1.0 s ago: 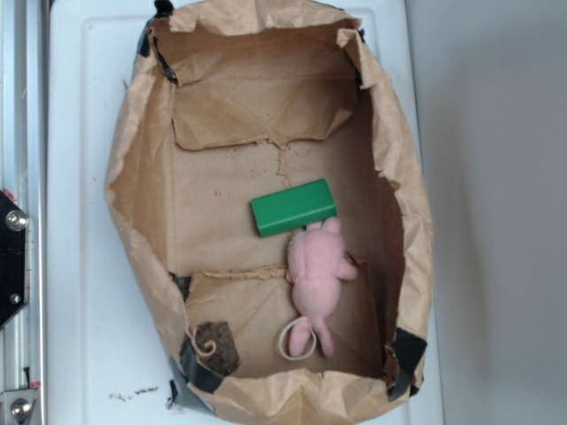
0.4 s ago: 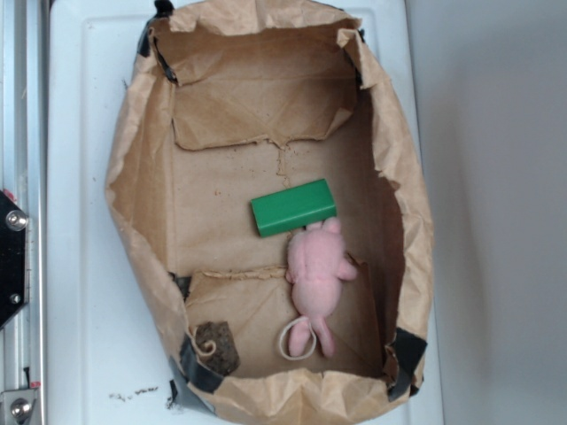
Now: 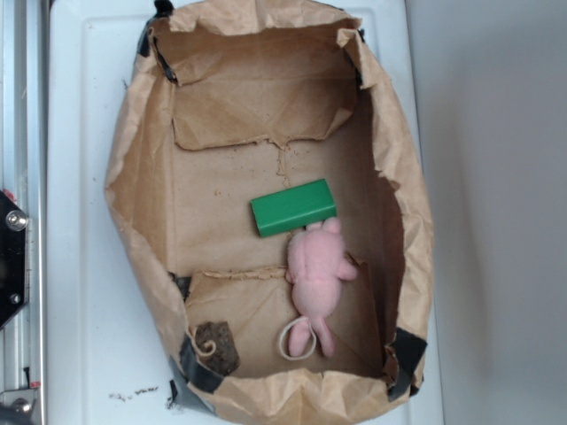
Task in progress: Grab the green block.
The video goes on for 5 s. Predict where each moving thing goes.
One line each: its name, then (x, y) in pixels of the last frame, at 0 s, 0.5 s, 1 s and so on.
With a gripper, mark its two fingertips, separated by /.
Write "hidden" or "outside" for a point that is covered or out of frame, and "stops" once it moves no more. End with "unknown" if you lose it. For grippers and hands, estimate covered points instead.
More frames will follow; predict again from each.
pink plush bunny: (317, 282) (317, 282) (317, 282) (317, 282) (317, 282) (318, 279) (319, 276) (321, 275) (322, 274) (343, 264) (348, 260)
robot's right gripper: (2, 211)/(6, 371) (106, 195)/(119, 347) (258, 188)/(267, 316) (318, 161)/(323, 265) (313, 154)/(314, 247) (313, 154)/(314, 246) (316, 160)/(315, 242) (327, 146)/(324, 222) (319, 146)/(321, 221) (308, 148)/(337, 218) (316, 152)/(342, 216)

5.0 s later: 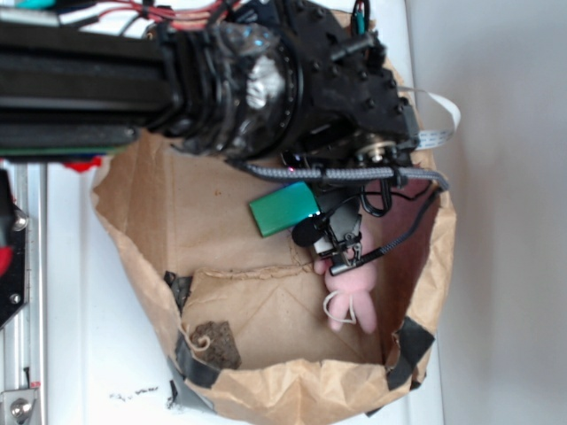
green block: (289, 205) (291, 208) (291, 208) (271, 198) (271, 198) (271, 198) (271, 198) (271, 198) (271, 198) (275, 200) (276, 196)
pink plush bunny: (348, 260) (346, 259) (346, 261) (336, 278) stops
robot's right gripper: (316, 152)/(342, 216) (319, 167)/(337, 213) (316, 167)/(333, 213) (305, 148)/(311, 187) (298, 143)/(300, 168) (299, 125)/(302, 165) (305, 136)/(311, 212) (297, 153)/(300, 231) (287, 181)/(288, 257) (284, 196)/(286, 256) (276, 199)/(277, 256)

